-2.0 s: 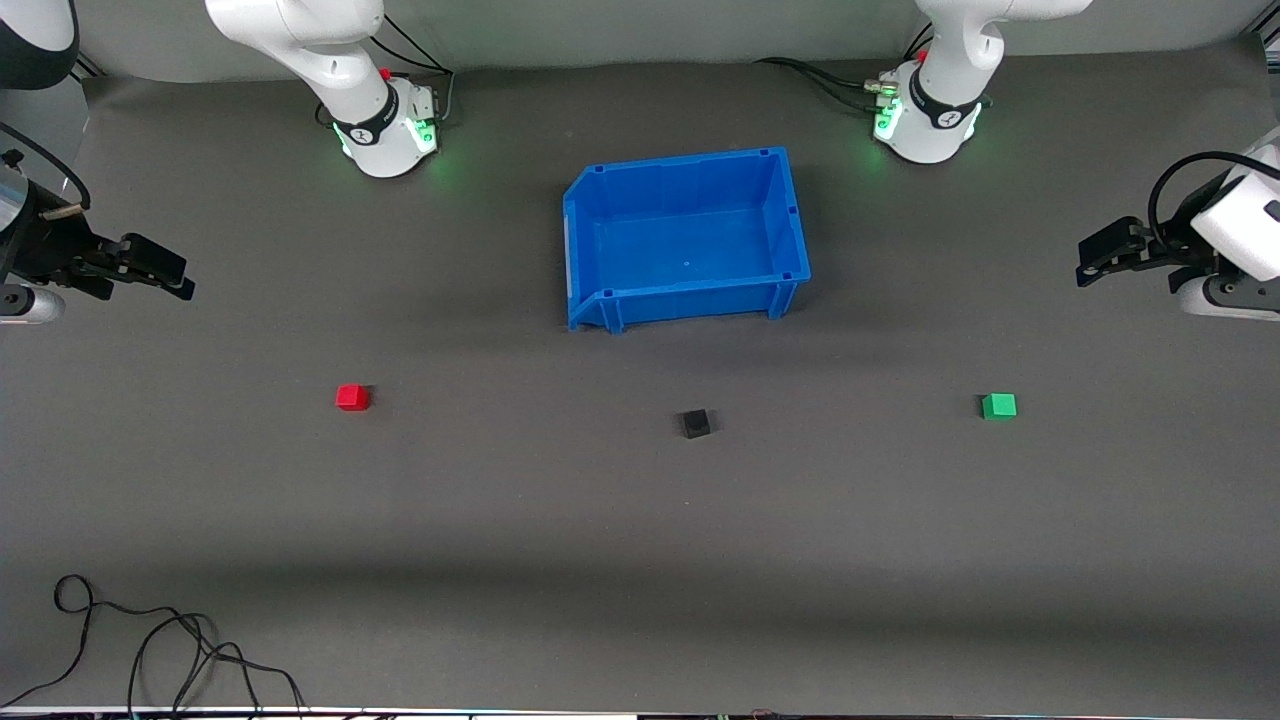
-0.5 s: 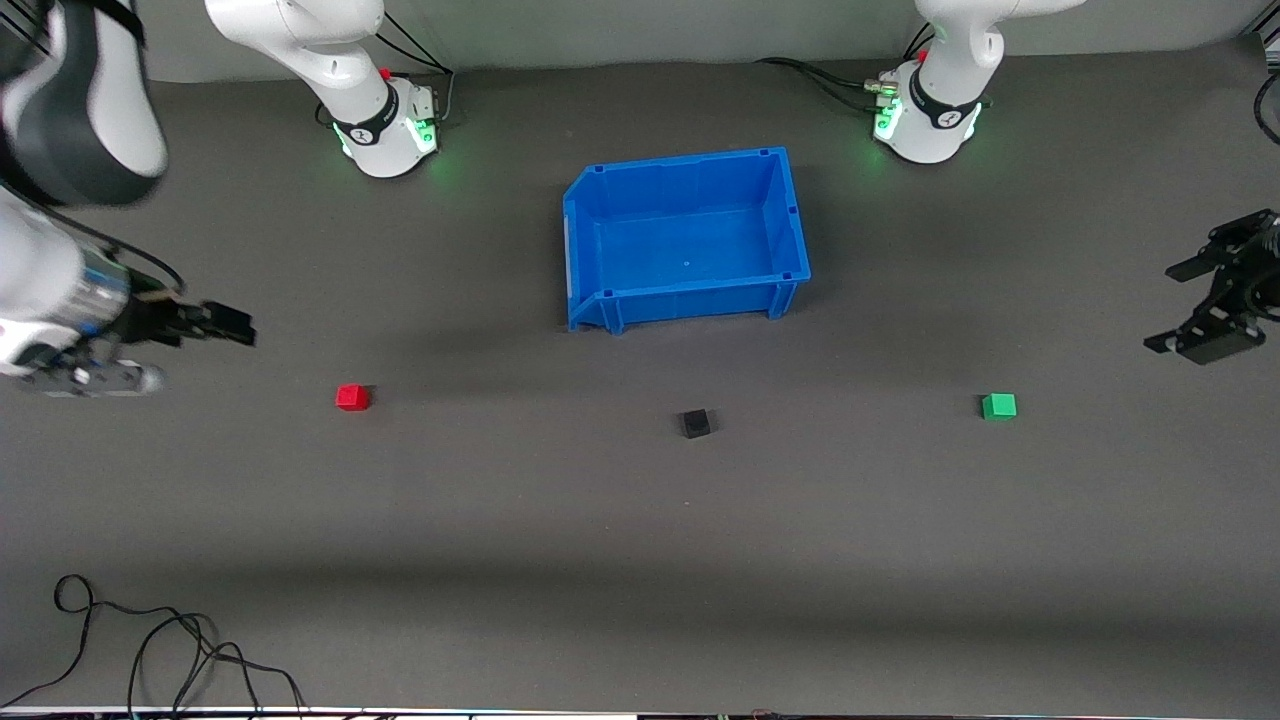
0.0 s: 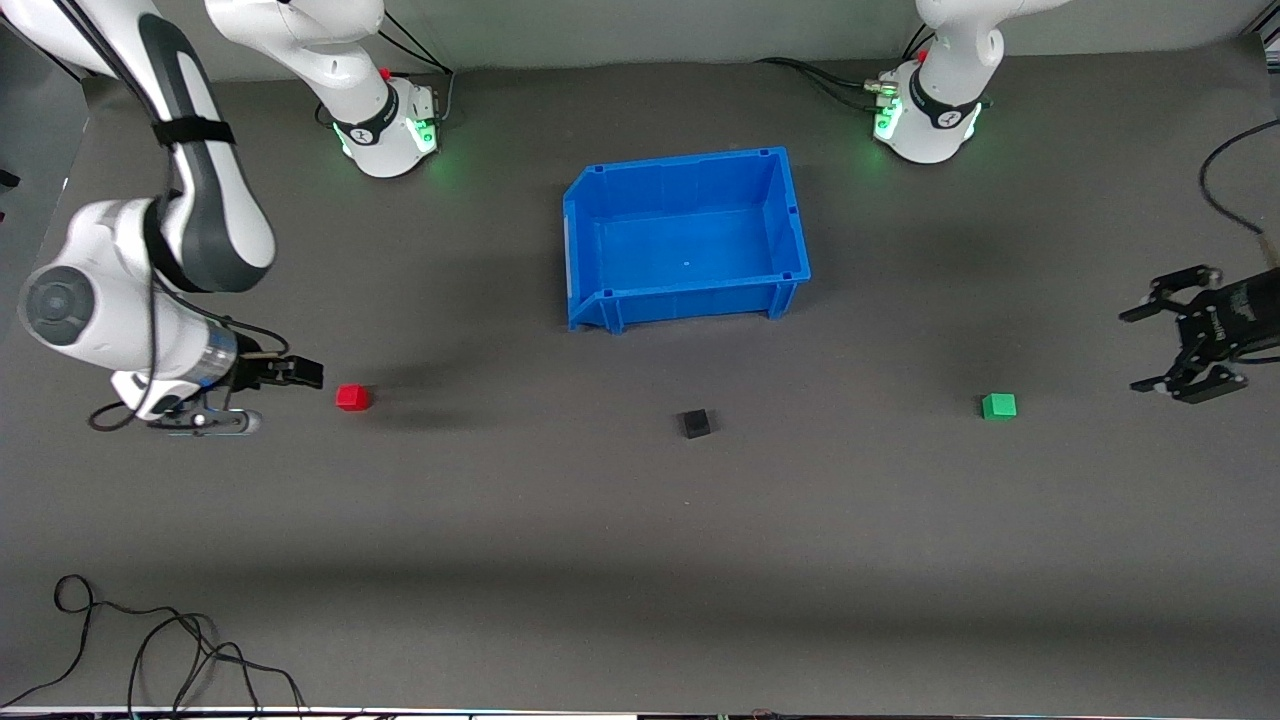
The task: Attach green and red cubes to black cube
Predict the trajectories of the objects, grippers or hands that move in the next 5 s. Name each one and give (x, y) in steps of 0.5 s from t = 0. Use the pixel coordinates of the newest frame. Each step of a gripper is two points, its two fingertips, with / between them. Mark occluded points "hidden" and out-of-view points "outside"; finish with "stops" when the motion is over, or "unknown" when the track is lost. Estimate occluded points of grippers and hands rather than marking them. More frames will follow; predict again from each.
red cube: (352, 398) (352, 398) (352, 398) (352, 398) (352, 398) (407, 406) (484, 412) (556, 412) (628, 412) (665, 416) (668, 425)
green cube: (998, 406) (998, 406) (998, 406) (998, 406) (998, 407) (1004, 416) (970, 423) (889, 424) (808, 425) (758, 425) (737, 423)
robot's left gripper: (1134, 386)/(1123, 322) (1067, 418)/(1051, 361) (1025, 439)/(1010, 389) (1013, 435)/(1001, 387) (1005, 428)/(997, 397) (1003, 424)/(999, 405) (996, 451)/(990, 430) (893, 460)/(888, 438) (795, 448)/(791, 427) (748, 437)/(743, 417) (735, 439)/(729, 420)
robot's right gripper: (262, 384)/(319, 383) (304, 391)/(354, 392) (327, 403)/(374, 403) (337, 407)/(365, 407) (339, 408)/(360, 409) (383, 411)/(400, 420) (483, 425)/(494, 443) (588, 434)/(595, 455) (646, 402)/(653, 423) (656, 418)/(660, 439) (660, 427)/(663, 447)

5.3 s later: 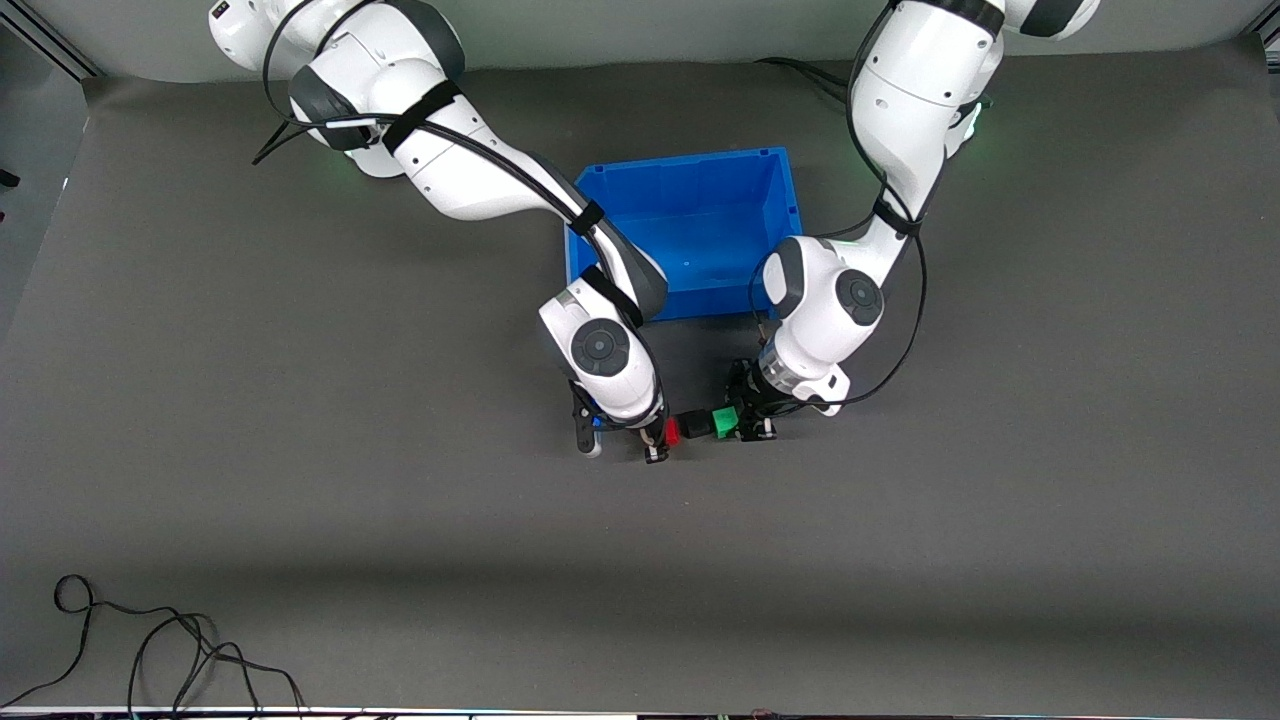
green cube: (724, 422) (716, 420) (701, 427) stops
robot's left gripper: (728, 435)/(722, 416) (719, 431)/(713, 412) (702, 441)/(695, 422) (710, 456)/(694, 409) (775, 465)/(774, 411) (927, 428)/(954, 380) (1034, 376)/(1094, 347) (1104, 344)/(1181, 334) (1105, 327)/(1188, 323) (1098, 299)/(1182, 297) (1100, 265)/(1186, 267)
robot's right gripper: (660, 426)/(663, 447) (660, 427)/(663, 447) (653, 416)/(660, 462) (630, 439)/(634, 491) (542, 404)/(565, 462) (349, 328)/(400, 378) (157, 277)/(224, 306) (85, 285)/(159, 302) (97, 295)/(169, 305) stops

